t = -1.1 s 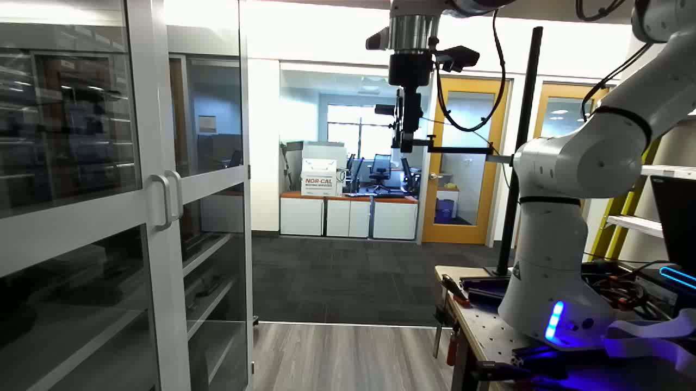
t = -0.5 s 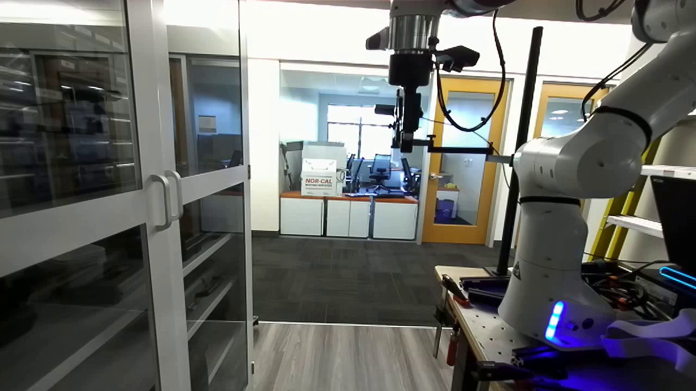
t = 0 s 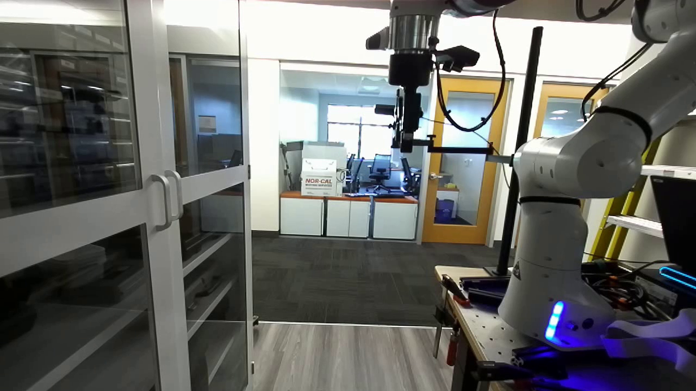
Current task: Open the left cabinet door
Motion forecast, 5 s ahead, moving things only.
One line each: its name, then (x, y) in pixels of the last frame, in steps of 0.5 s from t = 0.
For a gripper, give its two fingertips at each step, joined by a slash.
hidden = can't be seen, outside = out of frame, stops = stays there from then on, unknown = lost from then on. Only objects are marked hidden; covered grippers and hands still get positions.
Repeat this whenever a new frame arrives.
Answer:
gripper: (399, 141)/(404, 151) (399, 141)/(404, 151) (390, 148)/(394, 158) (389, 149)/(393, 160) (367, 147)/(369, 156) (336, 155)/(333, 163) (299, 165)/(291, 171) (294, 166)/(285, 172) (291, 170)/(281, 176) (268, 177)/(255, 185) (239, 183)/(221, 191)

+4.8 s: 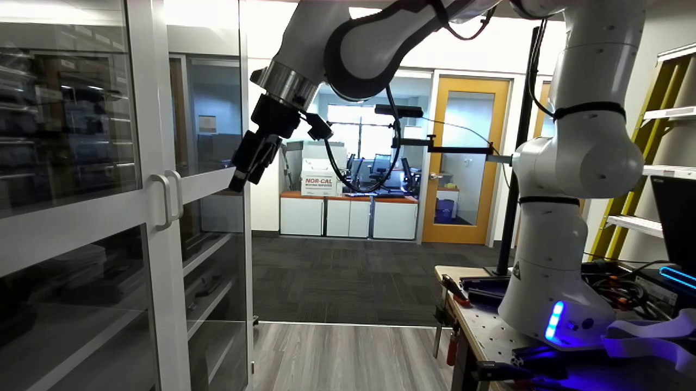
gray-framed glass cabinet door: (83, 200) (83, 200) (83, 200) (83, 200) (83, 200) (83, 200) (84, 200) (89, 200) (102, 200) (119, 200) (128, 200)
gripper: (251, 182)/(235, 189) (223, 185)/(202, 193) (201, 195)/(177, 203) (189, 197)/(165, 207) (185, 198)/(160, 208) (173, 204)/(157, 211) (164, 204)/(160, 206) (171, 205)/(166, 207) (200, 207)/(196, 209) (237, 211)/(232, 214) (270, 197)/(256, 207)

